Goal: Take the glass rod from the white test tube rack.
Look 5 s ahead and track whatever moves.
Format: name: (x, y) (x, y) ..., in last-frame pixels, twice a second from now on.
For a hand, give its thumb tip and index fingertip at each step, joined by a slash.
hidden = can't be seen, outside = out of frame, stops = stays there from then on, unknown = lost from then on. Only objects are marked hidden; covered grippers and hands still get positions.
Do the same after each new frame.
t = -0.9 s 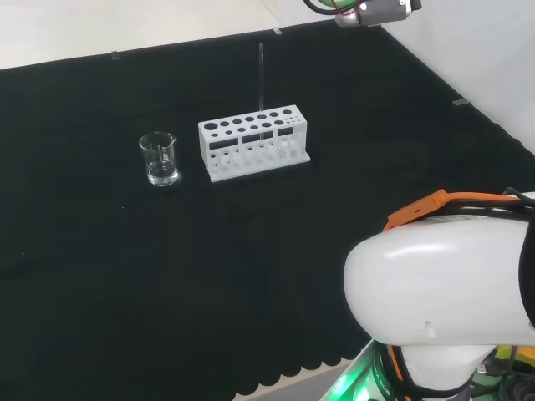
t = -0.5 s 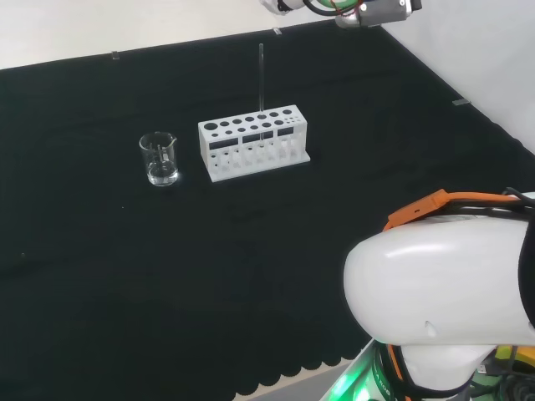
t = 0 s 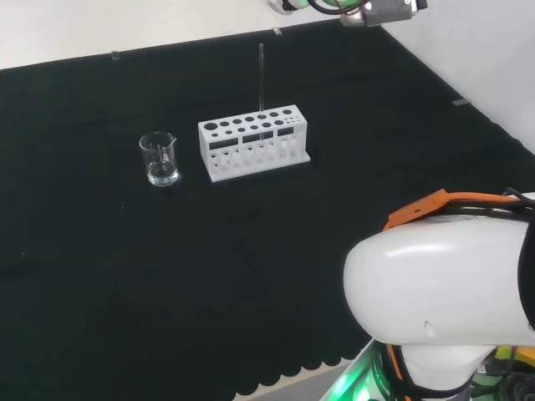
five-fingered robot hand: (273, 3)/(276, 0) (280, 2)/(283, 0) outside outside outside outside outside outside (249, 5)/(253, 0) (248, 17)/(253, 0) (248, 29)/(253, 1)

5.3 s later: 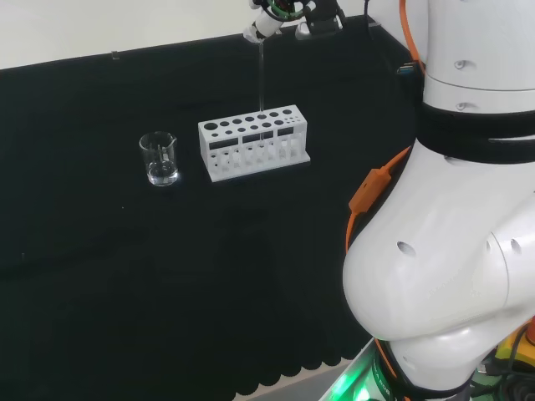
clear glass rod: (262, 95) (262, 95) (262, 95) (262, 95) (262, 95) (262, 95) (261, 95) (261, 94) (261, 87) (259, 72) (258, 56)
five-fingered robot hand: (250, 35)/(254, 3) (252, 48)/(255, 19) (252, 55)/(254, 30) (251, 58)/(253, 38) (254, 61)/(254, 44) (258, 64)/(256, 50) (261, 67)/(257, 55) (264, 68)/(259, 56) (264, 64)/(258, 51) (261, 51)/(256, 37) (260, 37)/(256, 24)

